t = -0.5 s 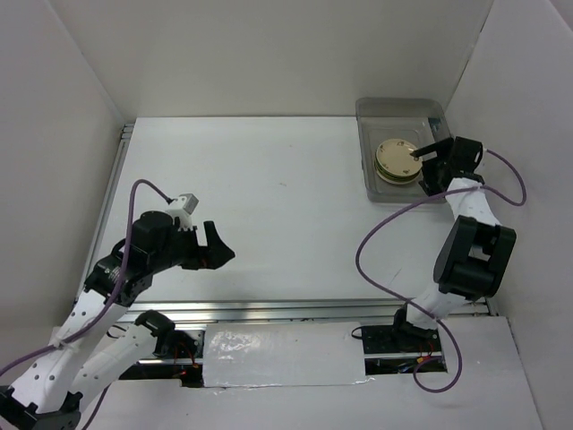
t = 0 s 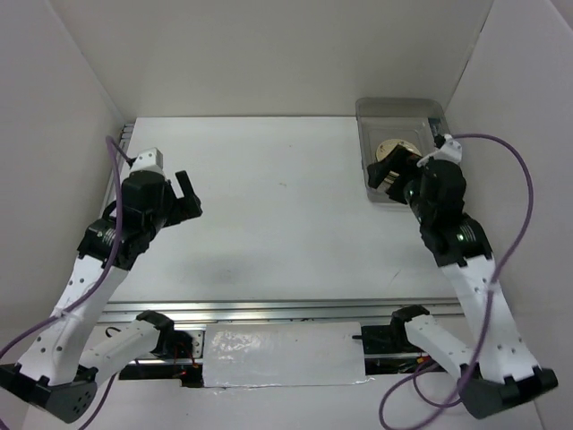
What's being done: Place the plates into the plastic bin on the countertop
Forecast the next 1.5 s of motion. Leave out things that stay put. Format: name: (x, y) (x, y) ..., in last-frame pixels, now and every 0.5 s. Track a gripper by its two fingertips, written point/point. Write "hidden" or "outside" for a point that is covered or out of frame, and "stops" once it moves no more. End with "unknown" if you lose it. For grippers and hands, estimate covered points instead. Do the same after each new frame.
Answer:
robot's left gripper: (165, 208)/(198, 200) (124, 217)/(159, 203) (111, 249)/(146, 234) (116, 251)/(150, 237)
robot's right gripper: (372, 166)/(401, 178) (406, 234)/(436, 238) (413, 252)/(445, 253) (414, 253)/(447, 254)

